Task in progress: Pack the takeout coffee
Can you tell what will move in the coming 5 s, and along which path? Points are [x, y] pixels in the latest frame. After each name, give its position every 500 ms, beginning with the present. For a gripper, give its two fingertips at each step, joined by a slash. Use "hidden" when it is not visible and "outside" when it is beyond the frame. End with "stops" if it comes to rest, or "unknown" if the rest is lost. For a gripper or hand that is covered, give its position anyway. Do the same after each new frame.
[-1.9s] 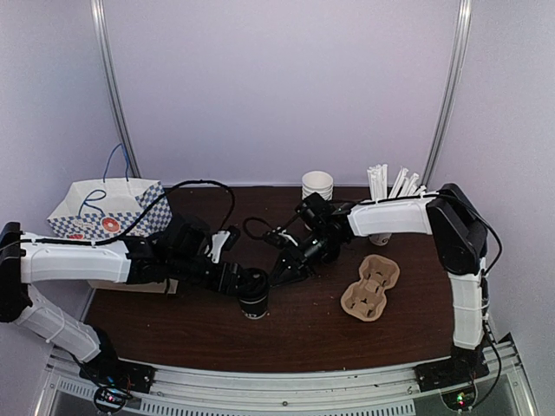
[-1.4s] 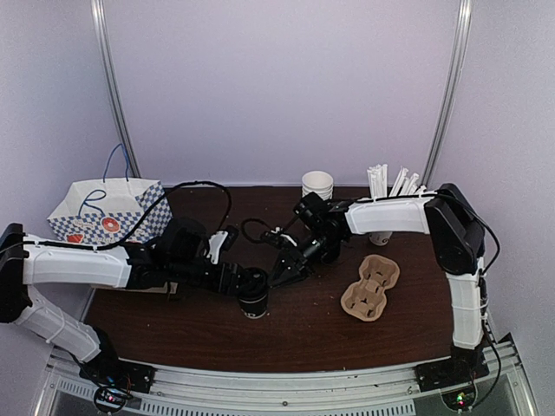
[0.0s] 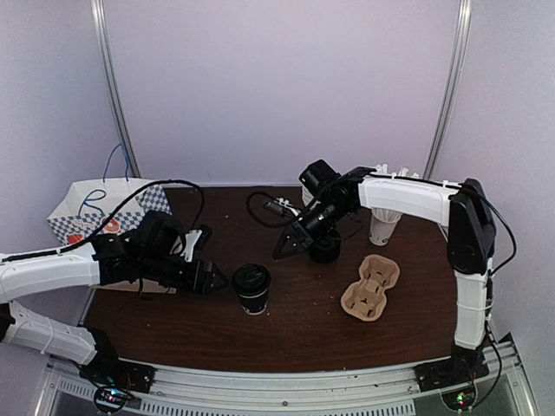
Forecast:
robot's left gripper: [210, 281]/[228, 283] [223, 290]/[242, 286] [217, 281]/[236, 279] [218, 274]/[237, 273] [222, 272]/[238, 270] [224, 270]/[241, 268] [232, 270]/[249, 268] [239, 269]/[253, 266] [237, 260]/[252, 261] [242, 243]/[257, 245] [219, 268]/[237, 265]
robot's right gripper: [275, 258]/[277, 256] [263, 262]/[266, 263] [276, 274]/[278, 276] [276, 274]/[278, 276] [276, 273]/[279, 274] [277, 273]/[280, 273] [278, 276]/[283, 276] [277, 275]/[280, 277] [272, 278]/[276, 280] [275, 271]/[279, 272] [273, 251]/[276, 252]

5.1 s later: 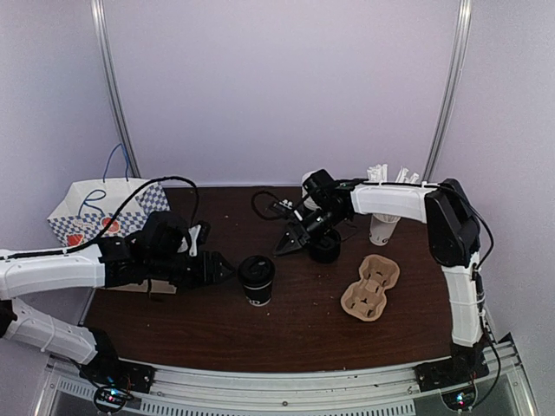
robot's left gripper: [217, 276]/[235, 272] [227, 288]/[243, 280] [232, 288]/[246, 281] [239, 295]/[253, 289] [236, 290]/[251, 286] [223, 263]/[243, 265] [237, 239]/[258, 254] [228, 233]/[254, 247] [215, 239]/[242, 250] [219, 228]/[246, 235] [223, 226]/[244, 242]
robot's right gripper: [273, 254]/[276, 255] [270, 261]/[274, 263] [271, 262]/[273, 263] [270, 265]/[273, 266] [270, 263]/[274, 263] [281, 248]/[286, 246] [315, 210]/[319, 204] [343, 131]/[354, 132] [396, 57]/[409, 79] [430, 53]/[441, 80] [387, 104]/[397, 117]

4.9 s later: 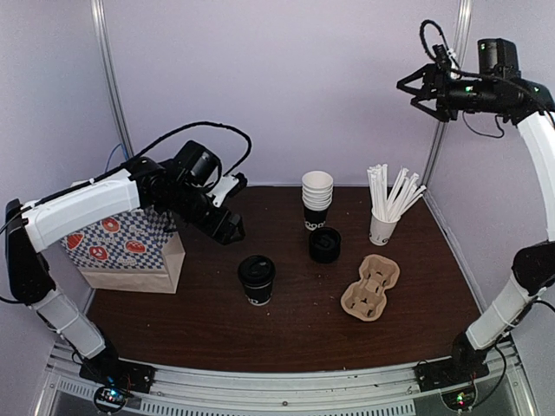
black lidded coffee cup: [257, 280] [257, 280] [257, 280] [257, 280] [257, 280] [257, 280] [256, 279] [261, 247] [271, 218] [272, 224] [272, 224]
robot's left gripper: [222, 224]/[244, 238] [234, 247]/[249, 269] [250, 256]/[264, 278] [252, 256]/[266, 276] [252, 254]/[267, 275] [250, 252]/[267, 275] [250, 257]/[265, 275] [254, 227]/[270, 242] [264, 201]/[279, 214] [266, 194]/[284, 211] [195, 126]/[219, 148]
robot's right gripper: [398, 86]/[411, 102] [352, 246]/[356, 238] [361, 275]/[363, 262] [361, 276]/[363, 262] [361, 276]/[362, 262] [361, 276]/[362, 262] stops

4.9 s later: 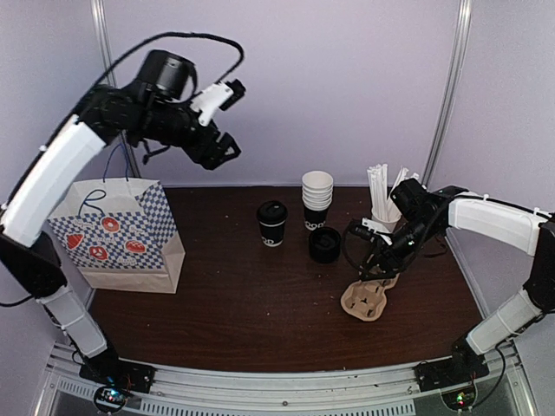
blue checkered paper bag: [119, 236] [119, 236] [120, 235] [122, 233] [119, 236] [119, 236] [129, 235] [178, 245] [213, 251] [223, 254] [228, 255]
robot's left gripper: [216, 133]/[238, 155] [142, 193]/[169, 211] [125, 210]/[148, 220] [141, 209]/[160, 217] [135, 202]/[159, 211] [132, 202]/[154, 206] [165, 200]/[165, 200] [213, 220]/[213, 220] [286, 222]/[296, 222] [224, 149]/[239, 154] [219, 183]/[228, 206]
robot's right gripper: [361, 279]/[362, 267] [361, 281]/[362, 269] [360, 282]/[361, 271] [364, 282]/[365, 270] [365, 282]/[367, 269] [365, 282]/[367, 270] [363, 289]/[364, 280] [369, 270]/[370, 261] [382, 265]/[383, 256] [387, 271]/[388, 263] [384, 275]/[385, 267]

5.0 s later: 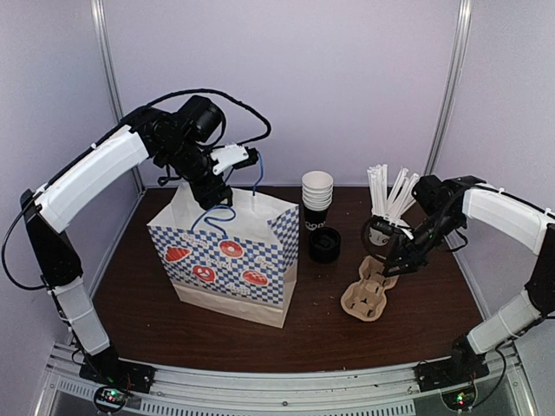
blue checkered paper bag: [228, 255] [228, 257] [227, 259] [231, 265] [233, 267] [234, 267] stops
brown cardboard cup carrier: [370, 288] [370, 288] [370, 288] [370, 288] [372, 291] [372, 292] [373, 291] [376, 285] [372, 242] [321, 171] [249, 166]
robot's left gripper: [219, 183]/[229, 206] [224, 190]/[227, 198] [222, 203]/[222, 203] [224, 209]/[224, 209] [227, 209]/[227, 209] [226, 209]/[226, 209] [226, 211]/[226, 211] [227, 212]/[227, 212] [229, 211]/[231, 213] [197, 180]/[215, 195] [167, 203]/[190, 214]
robot's right gripper: [384, 275]/[385, 267] [385, 276]/[387, 270] [387, 281]/[388, 278] [386, 274]/[386, 273] [390, 296]/[389, 295] [379, 286]/[376, 276] [376, 297]/[371, 286] [376, 295]/[373, 288] [375, 246]/[373, 237] [337, 163]/[335, 156] [238, 177]/[237, 168]

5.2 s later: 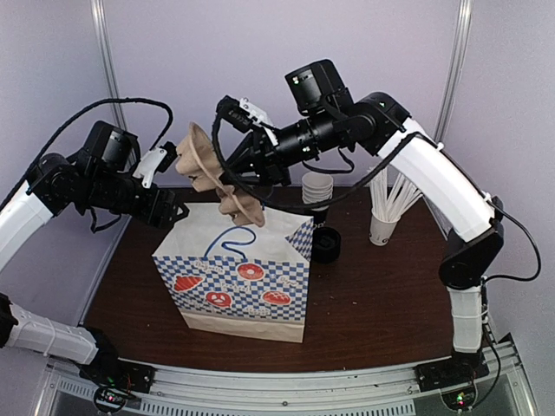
blue checkered paper bag: [237, 270] [239, 270] [244, 268] [276, 264] [296, 276] stops
brown cardboard cup carrier: [219, 176] [228, 222] [263, 244] [289, 264] [296, 265] hidden hidden hidden hidden hidden hidden
robot's left gripper: [164, 202]/[187, 213] [160, 205]/[185, 216] [152, 201]/[178, 209] [151, 248]/[175, 253] [202, 284]/[221, 287] [198, 278]/[219, 282] [200, 278]/[220, 282] [200, 278]/[220, 282] [202, 250]/[224, 257] [215, 177]/[235, 192] [276, 197]/[286, 215]
robot's right gripper: [222, 181]/[223, 172] [226, 227]/[228, 218] [258, 250]/[259, 239] [293, 275]/[293, 265] [292, 276]/[292, 266] [293, 288]/[294, 279] [296, 302]/[298, 292] [296, 311]/[299, 290] [295, 296]/[297, 270] [308, 256]/[307, 229] [365, 218]/[359, 193]

